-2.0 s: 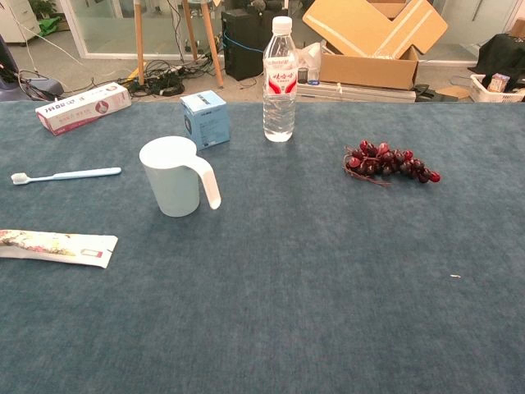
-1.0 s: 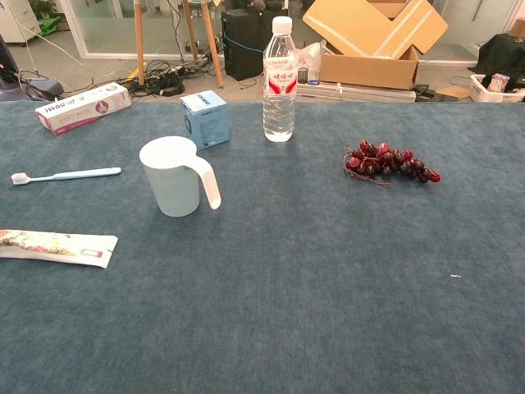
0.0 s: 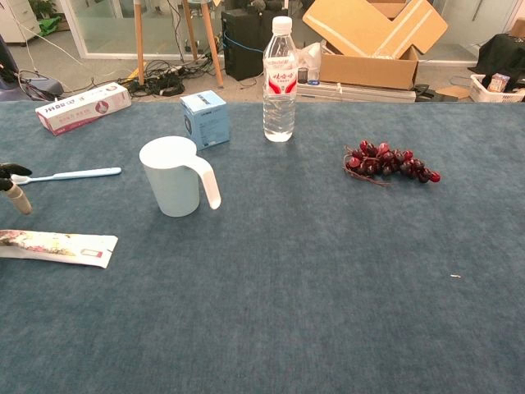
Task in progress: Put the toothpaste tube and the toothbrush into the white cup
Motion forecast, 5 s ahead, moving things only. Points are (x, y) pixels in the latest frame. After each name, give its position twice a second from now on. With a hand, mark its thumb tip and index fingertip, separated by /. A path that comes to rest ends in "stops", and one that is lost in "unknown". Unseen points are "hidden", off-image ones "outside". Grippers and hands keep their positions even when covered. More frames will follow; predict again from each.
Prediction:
floral toothpaste tube: (49, 247) (49, 247) (49, 245) (50, 234) (48, 213) (50, 160) (72, 96) (105, 70) (128, 82) (137, 99) (147, 124)
five-fingered robot hand: (0, 256)/(28, 212) (0, 266)/(24, 222) (10, 249)/(18, 230) (10, 231)/(17, 213) (14, 201)/(22, 182) (29, 144)/(37, 122) (57, 79)/(61, 54) (93, 52)/(97, 26) (120, 66)/(125, 39) (130, 82)/(134, 56) (141, 106)/(145, 83)

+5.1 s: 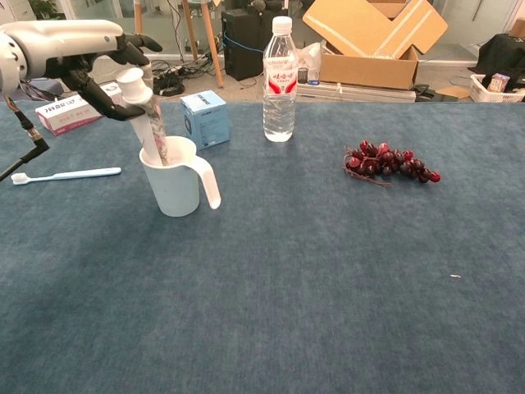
floral toothpaste tube: (148, 129) (154, 142) (156, 150) stops
five-fingered robot hand: (144, 111)/(148, 88) (150, 124)/(154, 98) (152, 134)/(156, 111) (151, 133)/(165, 119) (139, 128)/(160, 104) (109, 118)/(136, 80) (63, 123)/(88, 81) (28, 152)/(46, 109) (43, 163)/(55, 128) (58, 173)/(63, 144) (74, 175)/(73, 152)

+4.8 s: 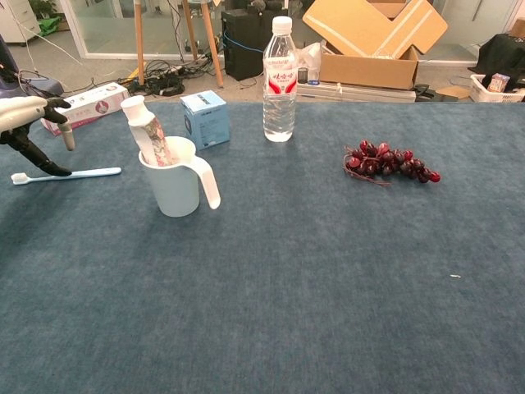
five-fingered robot hand: (71, 173)/(71, 149) (80, 177)/(76, 157) (79, 181)/(73, 162) (75, 177)/(67, 165) (70, 178)/(62, 168) (73, 178)/(69, 167) (72, 181)/(69, 169) (70, 181)/(65, 171) stops

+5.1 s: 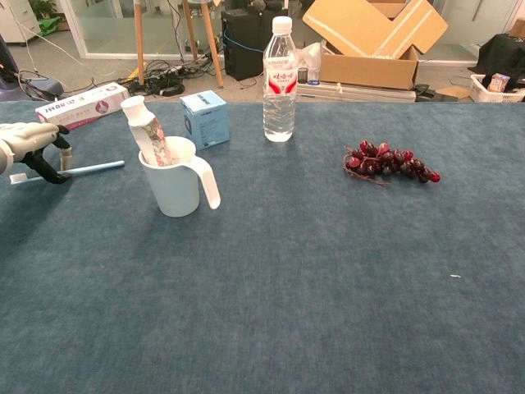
light blue toothbrush: (68, 172) (66, 162) (54, 137) (43, 104) (51, 79) (59, 59) (70, 63) (84, 63) (98, 76) (109, 86) (118, 99)
five-fingered robot hand: (70, 177)/(66, 170) (68, 166)/(64, 158) (56, 141)/(52, 134) (41, 109)/(38, 101) (50, 83)/(46, 74) (51, 64)/(48, 54) (59, 67)/(57, 57) (74, 64)/(71, 54) (89, 75)/(88, 65) (98, 84)/(99, 73) (106, 95)/(108, 85)

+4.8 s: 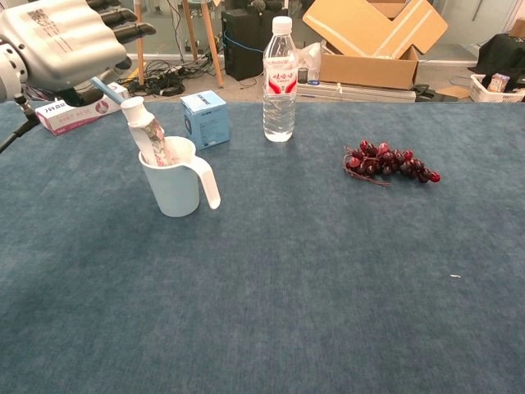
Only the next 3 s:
light blue toothbrush: (114, 96) (123, 103) (130, 109) (139, 121) (154, 132) (166, 141) (166, 141)
five-fingered robot hand: (103, 93)/(104, 82) (111, 99)/(113, 89) (118, 107)/(122, 95) (125, 108)/(138, 94) (110, 92)/(134, 64) (79, 77)/(110, 38) (0, 70)/(24, 27)

